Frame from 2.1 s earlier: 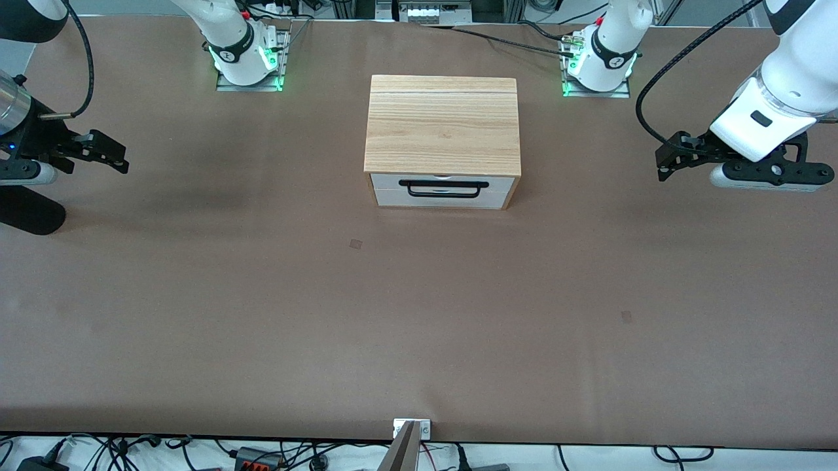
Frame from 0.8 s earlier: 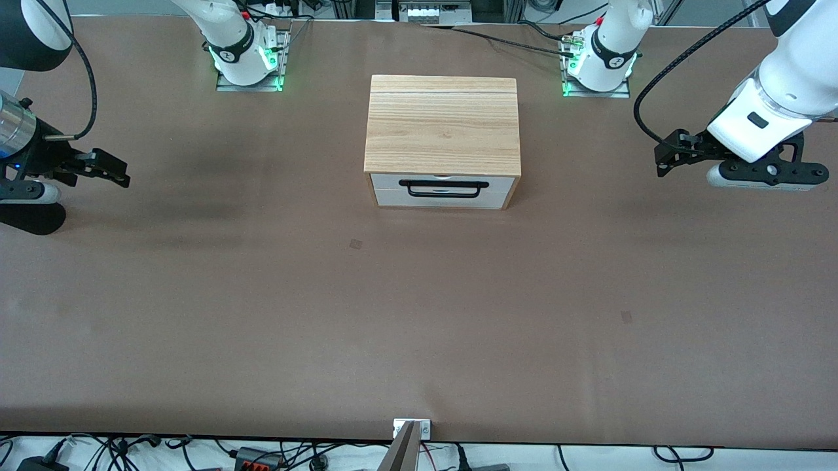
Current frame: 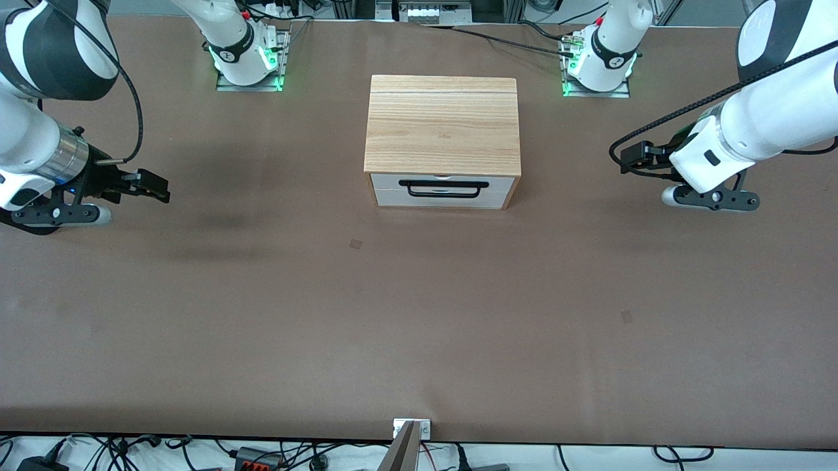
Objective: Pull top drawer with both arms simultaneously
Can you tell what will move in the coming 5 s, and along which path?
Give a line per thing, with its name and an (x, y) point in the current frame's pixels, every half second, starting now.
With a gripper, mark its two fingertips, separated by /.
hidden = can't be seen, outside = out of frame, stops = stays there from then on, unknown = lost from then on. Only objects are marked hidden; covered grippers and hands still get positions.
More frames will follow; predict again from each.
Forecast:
robot's left gripper: (623, 168)/(669, 173) (575, 170)/(611, 177) (523, 198)/(545, 204) (503, 195)/(509, 209) (487, 193)/(488, 212) (480, 189)/(480, 203) (471, 184)/(471, 193) stops
robot's right gripper: (121, 198)/(165, 198) (138, 206)/(181, 205) (216, 223)/(251, 218) (301, 230)/(324, 220) (347, 231)/(353, 219) (382, 215)/(383, 202) (404, 203)/(404, 190) (413, 195)/(413, 184) (421, 193)/(420, 182) stops

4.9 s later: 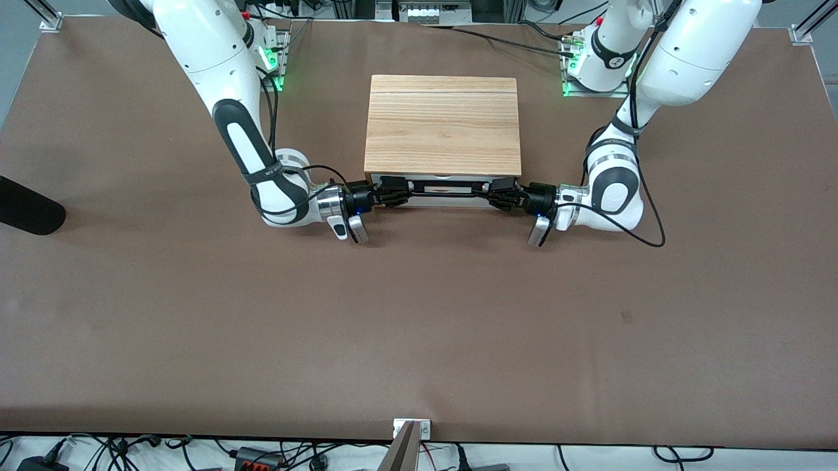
white-fronted wooden drawer with black handle: (443, 143) (443, 147) (443, 160) (443, 174) (443, 177) stops
robot's left gripper: (471, 189)/(471, 192) (470, 193)/(470, 196) (472, 208)/(472, 211) (473, 223)/(472, 225) (474, 228)/(473, 231) (475, 229)/(474, 236) (484, 226)/(480, 243) (502, 234)/(499, 252) (539, 221)/(550, 238) (587, 203)/(618, 215) (658, 208)/(707, 215)
robot's right gripper: (425, 188)/(425, 186) (425, 192)/(425, 190) (426, 208)/(426, 206) (426, 223)/(426, 221) (427, 229)/(427, 227) (423, 237)/(423, 229) (419, 242)/(417, 227) (415, 253)/(413, 238) (375, 270)/(382, 260) (312, 254)/(335, 248) (216, 232)/(251, 234)

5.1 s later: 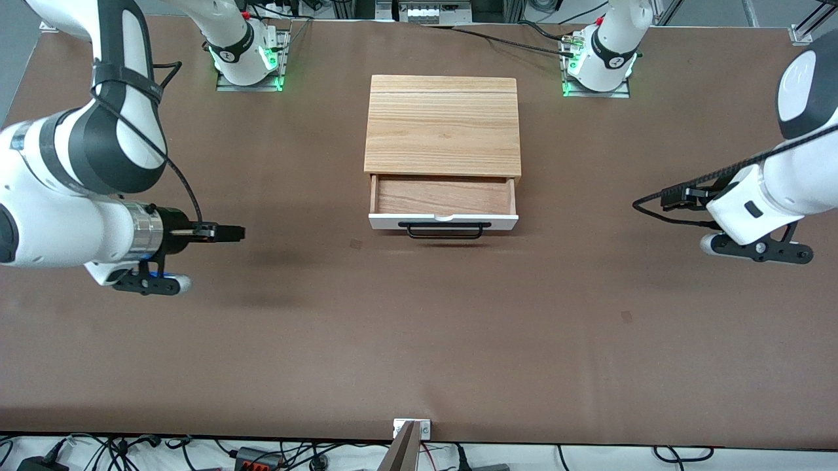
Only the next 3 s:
robot's left gripper: (665, 206)/(717, 212) (680, 227)/(732, 224) (684, 179)/(735, 175) (672, 176)/(723, 176) stops
robot's right gripper: (202, 230)/(241, 233) (105, 234)/(154, 236) (36, 222)/(87, 227) (44, 208)/(95, 212) (57, 193)/(106, 197) (59, 185)/(108, 188) (58, 180)/(108, 183)

